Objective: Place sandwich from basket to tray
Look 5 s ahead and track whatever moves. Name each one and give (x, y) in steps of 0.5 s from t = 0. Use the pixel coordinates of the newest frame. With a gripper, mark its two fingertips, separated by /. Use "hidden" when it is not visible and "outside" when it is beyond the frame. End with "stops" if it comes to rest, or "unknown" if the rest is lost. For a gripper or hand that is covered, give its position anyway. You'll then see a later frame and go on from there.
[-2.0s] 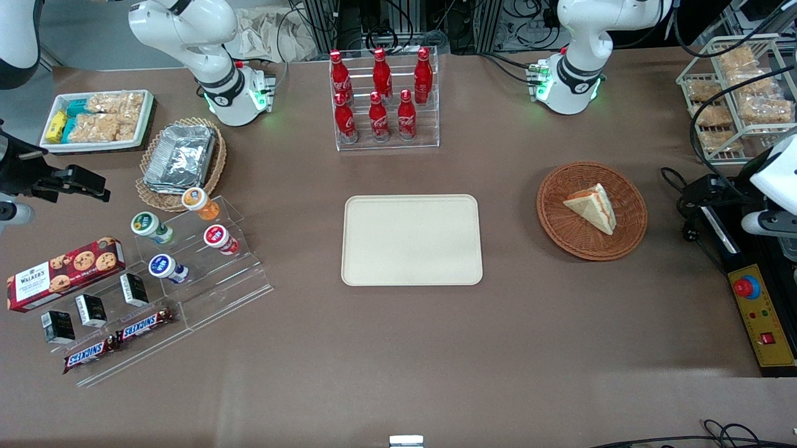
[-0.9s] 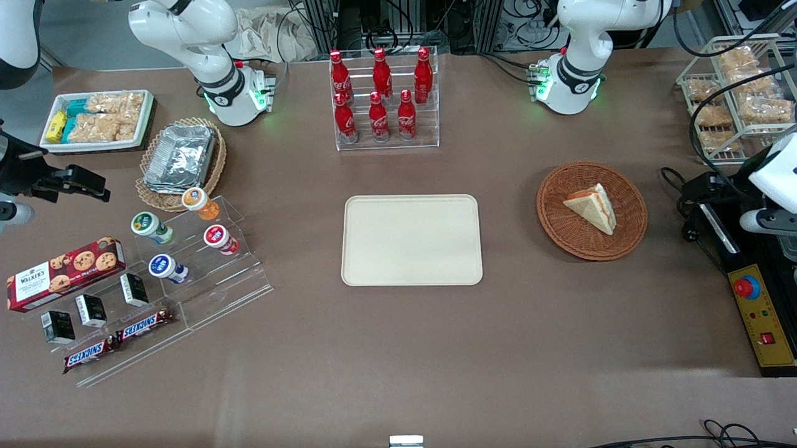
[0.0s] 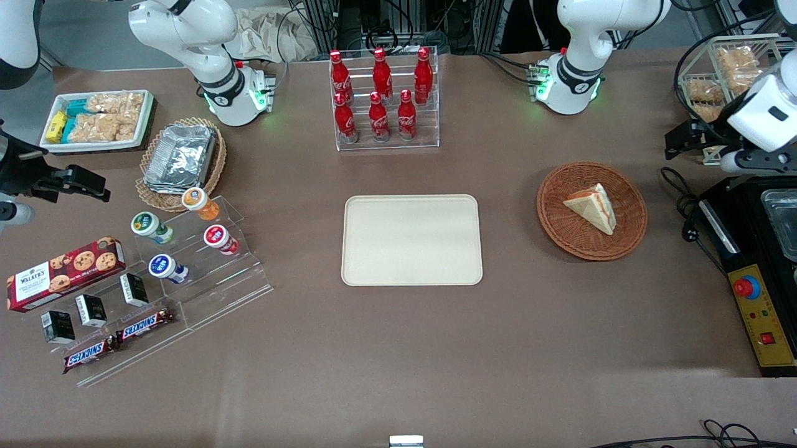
gripper: (668, 156)/(717, 157) (636, 159)/(679, 159) (613, 170)/(651, 165) (604, 180)/(636, 170) (604, 192)/(625, 175) (594, 202)/(611, 179) (584, 209)/(599, 185) (584, 208)/(593, 190) (588, 207)/(593, 197) (600, 201)/(605, 191) (630, 193)/(638, 183)

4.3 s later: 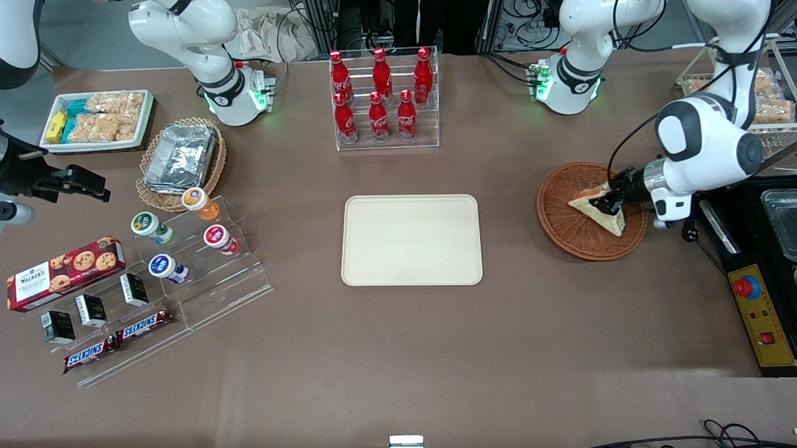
triangular sandwich: (599, 209) (601, 210) (603, 211) (588, 213) (526, 219) hidden hidden hidden hidden hidden (464, 243)
gripper: (593, 204)/(598, 194) (617, 195)/(623, 185) (636, 193)/(645, 183) (576, 200)/(588, 193) (507, 201)/(520, 198) (475, 216)/(487, 214) (464, 223)/(476, 221) (460, 228)/(471, 226) (458, 229)/(473, 226) (452, 227)/(485, 221) (479, 224)/(517, 216)

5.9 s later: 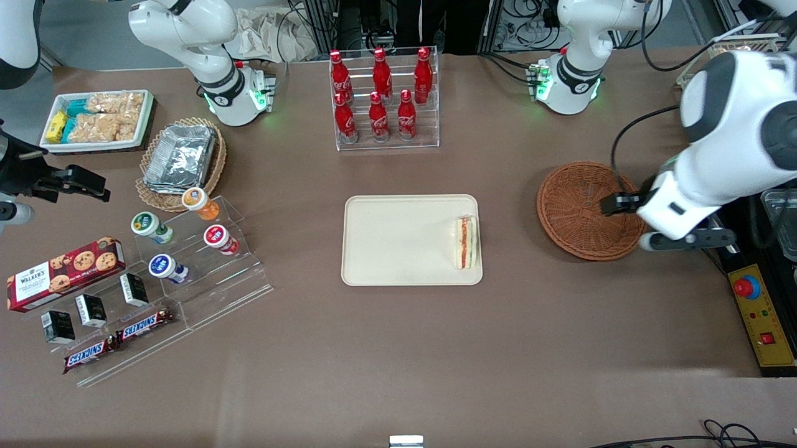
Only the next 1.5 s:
gripper: (606, 213)/(651, 209) (666, 202)/(715, 199) (702, 199)/(756, 198) (705, 199)/(759, 198)

